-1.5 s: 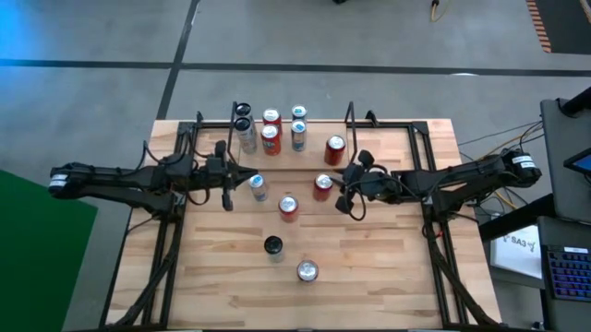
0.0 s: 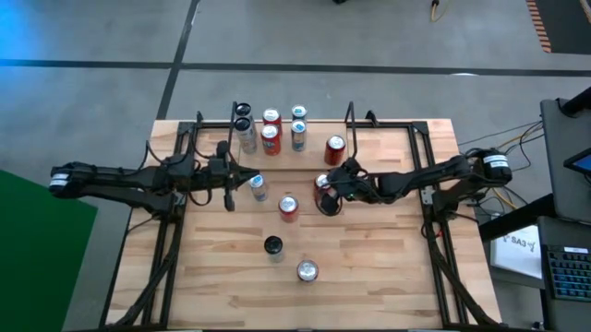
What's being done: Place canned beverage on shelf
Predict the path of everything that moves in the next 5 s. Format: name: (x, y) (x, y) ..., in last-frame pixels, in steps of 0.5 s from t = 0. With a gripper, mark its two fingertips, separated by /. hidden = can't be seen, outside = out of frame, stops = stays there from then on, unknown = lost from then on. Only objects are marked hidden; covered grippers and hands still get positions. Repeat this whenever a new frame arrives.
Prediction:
red soda can: (322, 187) (319, 184) (315, 181) (317, 164) (321, 137) (326, 110) (326, 107) (325, 110) (322, 114) stops
robot's right gripper: (316, 190)/(327, 172) (315, 188)/(324, 174) (309, 186)/(317, 171) (304, 169)/(311, 151) (307, 134)/(315, 116) (321, 107)/(330, 91) (320, 104)/(329, 89) (318, 110)/(326, 96) (316, 116)/(323, 102) stops

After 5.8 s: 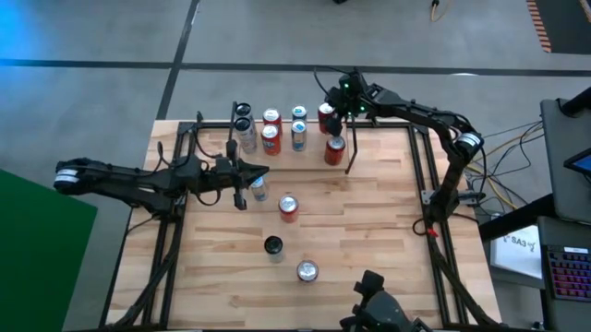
robot's right gripper: (321, 118)/(326, 105) (322, 121)/(328, 108) (321, 121)/(327, 108) (321, 122)/(327, 109) (321, 123)/(327, 109) (318, 120)/(324, 107) (318, 123)/(324, 109) (319, 124)/(325, 110) (319, 126)/(325, 110) (319, 122)/(326, 106) (318, 105)/(328, 92)

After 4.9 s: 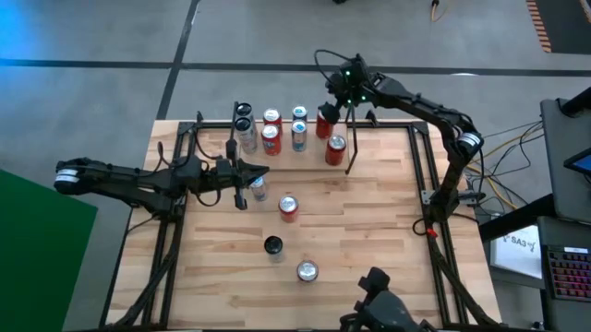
robot's right gripper: (318, 108)/(327, 94) (321, 115)/(324, 111) (326, 114)/(326, 114) (329, 114)/(329, 114) (334, 114)/(334, 114) (336, 109)/(336, 109) (328, 137)/(328, 137) (337, 148)/(337, 148) (333, 147)/(333, 147) (329, 143)/(329, 143) (331, 120)/(331, 120)

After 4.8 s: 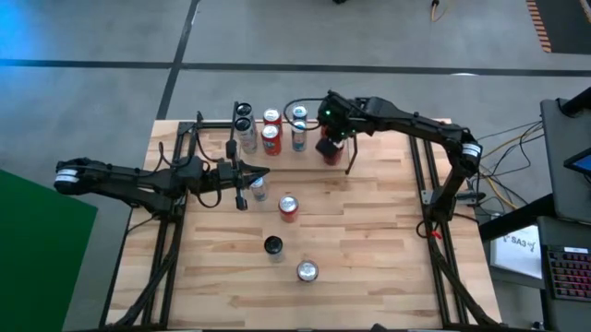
red soda can: (329, 125) (329, 125) (330, 125) (331, 125) hidden (330, 137) stops
robot's right gripper: (328, 132)/(328, 132) (330, 110)/(330, 110) (329, 114)/(329, 114) (329, 120)/(329, 120) (330, 127)/(330, 127) (327, 122)/(327, 122) (328, 132)/(328, 132) (333, 127)/(333, 127) (335, 124)/(335, 124) (334, 125)/(334, 125) (339, 141)/(339, 141)

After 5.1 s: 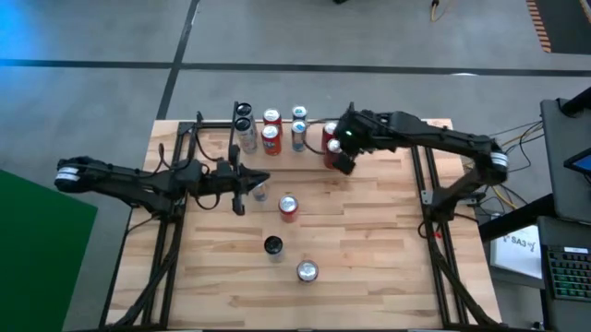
robot's left gripper: (269, 175)/(269, 175) (268, 176)/(268, 176) (270, 179)/(270, 179) (275, 189)/(275, 189) (256, 176)/(256, 176) (243, 165)/(243, 165) (245, 162)/(245, 162) (246, 157)/(246, 157) (245, 155)/(245, 155) (245, 154)/(245, 154) (244, 149)/(244, 149)
robot's right gripper: (341, 145)/(341, 145) (339, 179)/(339, 179) (319, 166)/(319, 166) (317, 168)/(317, 167) (318, 169)/(318, 169) (320, 133)/(320, 133) (325, 123)/(325, 123) (326, 126)/(326, 126) (330, 125)/(330, 125) (332, 123)/(332, 123) (324, 124)/(324, 124)

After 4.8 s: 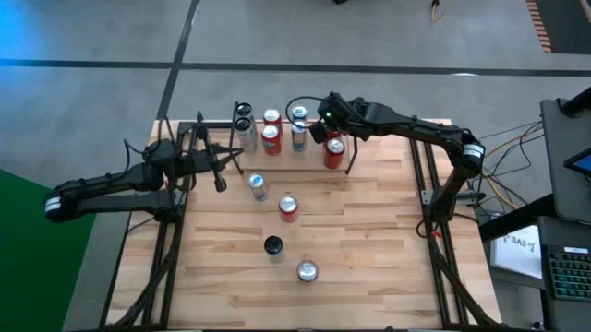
slim silver and blue can: (259, 187) (259, 187) (259, 187) (259, 187) (259, 187) (259, 187) (259, 187) (258, 185) (261, 180) (271, 180) (276, 180)
robot's left gripper: (244, 150)/(244, 150) (246, 157)/(246, 157) (256, 188)/(256, 188) (261, 188)/(261, 192) (255, 173)/(259, 190) (256, 171)/(262, 191) (259, 173)/(265, 192) (259, 174)/(263, 187) (258, 165)/(263, 179) (266, 164)/(271, 179) (271, 164)/(275, 178)
robot's right gripper: (328, 118)/(328, 118) (321, 143)/(321, 143) (323, 171)/(323, 171) (320, 196)/(320, 196) (318, 196)/(318, 196) (318, 196)/(318, 195) (316, 197)/(316, 197) (314, 197)/(314, 197) (310, 193)/(310, 192) (295, 180)/(295, 180) (292, 177)/(292, 177)

